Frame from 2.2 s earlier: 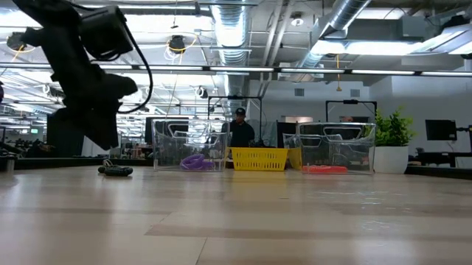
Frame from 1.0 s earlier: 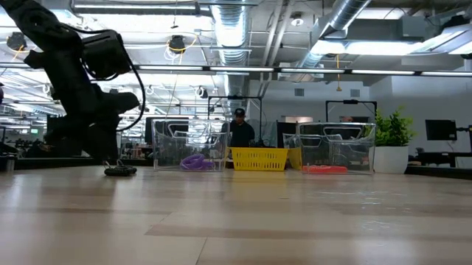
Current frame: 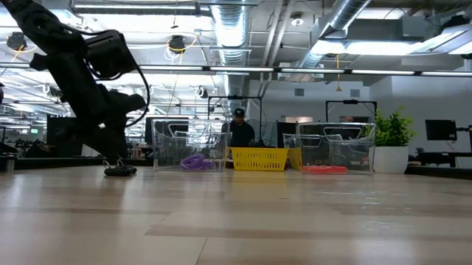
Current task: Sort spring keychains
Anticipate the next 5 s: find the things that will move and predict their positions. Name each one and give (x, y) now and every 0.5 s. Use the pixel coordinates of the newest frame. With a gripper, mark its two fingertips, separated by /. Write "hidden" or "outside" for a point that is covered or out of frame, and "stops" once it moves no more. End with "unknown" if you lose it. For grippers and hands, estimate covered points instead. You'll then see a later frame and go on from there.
black spring keychain: (125, 169) (121, 167) (142, 136) (183, 62) (190, 15) (186, 4) (184, 6) (184, 7) (183, 9) (196, 21) (232, 45)
black spring keychain: (117, 172) (111, 172) stops
robot's left gripper: (118, 161)/(125, 158) (120, 161)/(121, 161) (136, 140)/(136, 140) (181, 33)/(181, 33) outside outside outside outside outside outside (183, 33)/(182, 26)
robot's right gripper: outside outside outside outside outside outside outside outside outside outside (248, 2)/(248, 2)

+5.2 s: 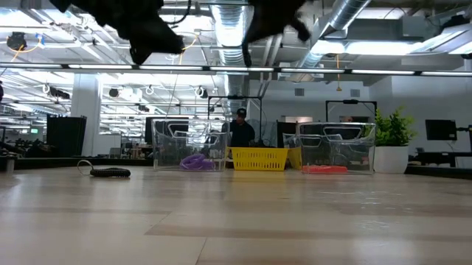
black spring keychain: (246, 54) (258, 103) (263, 123) hidden hidden hidden hidden hidden hidden hidden hidden
robot's left gripper: (181, 51)/(180, 45) (180, 71)/(183, 66) (179, 76)/(181, 72) (178, 77)/(180, 73) (168, 80)/(169, 75) (124, 95)/(122, 91) (99, 123)/(100, 119) (83, 149)/(83, 146) (87, 152)/(85, 149) (85, 157)/(84, 153) (82, 166)/(81, 163)
robot's right gripper: (246, 40)/(246, 40) (265, 102)/(265, 102) (258, 121)/(258, 121) (251, 120)/(257, 122) (237, 56)/(243, 61) outside outside outside/(221, 7) stops

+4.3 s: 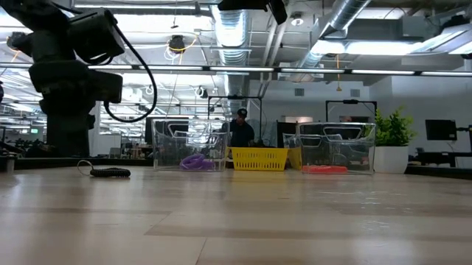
black spring keychain: (108, 172) (109, 172) (110, 172) (111, 172) (142, 130) (173, 89) (188, 57) (190, 47) (191, 47) stops
robot's left gripper: (85, 156)/(84, 153) (83, 161)/(81, 158) (85, 165)/(84, 163) (92, 163)/(92, 163) (125, 144)/(125, 144) (166, 81)/(166, 81) (179, 35)/(179, 35) stops
robot's right gripper: outside/(219, 8) outside/(218, 7) outside/(218, 7) outside/(218, 6) outside outside outside (185, 18)/(193, 29) (191, 31)/(199, 38) (193, 32)/(199, 37) (197, 42)/(203, 45)

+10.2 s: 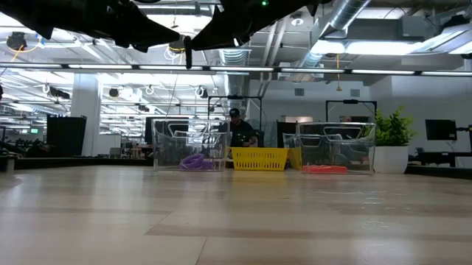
black spring keychain: (187, 51) (184, 55) (180, 60) (181, 57) (181, 54) (181, 56) (193, 76) (215, 96) (238, 114) (251, 122) (255, 124)
robot's left gripper: (179, 37)/(179, 37) (179, 37)/(179, 37) (179, 37)/(179, 37) (179, 35)/(179, 35) (180, 32)/(180, 32) (180, 34)/(180, 33) (180, 53)/(180, 51) (177, 72)/(179, 70) (170, 81)/(173, 80) (165, 89)/(169, 88) (167, 90)/(170, 89)
robot's right gripper: (192, 46)/(194, 48) (185, 32)/(188, 36) (184, 30)/(187, 34) (185, 33)/(189, 37) (189, 39)/(189, 39) (189, 40)/(189, 40) (195, 51)/(195, 51) (226, 88)/(226, 88) (252, 106)/(252, 106) (256, 110)/(256, 110) (258, 112)/(258, 112)

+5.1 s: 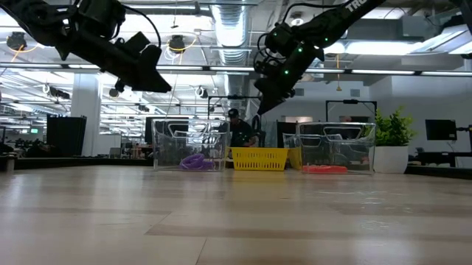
robot's left gripper: (167, 91)/(171, 89) (170, 92)/(173, 89) (153, 35)/(153, 30) (115, 11)/(114, 4) (120, 56)/(119, 49) (128, 76)/(127, 69) (125, 80)/(122, 72) (124, 101)/(122, 92) (132, 83)/(131, 74) (133, 80)/(131, 71) (133, 80)/(131, 70)
robot's right gripper: (259, 113)/(259, 113) (258, 114)/(260, 114) (263, 76)/(265, 77) (286, 26)/(288, 28) outside/(311, 1) (332, 61)/(333, 67) (362, 118)/(364, 123) (362, 122)/(364, 126) (373, 16)/(366, 23) (393, 47)/(385, 53) (382, 60)/(376, 66)

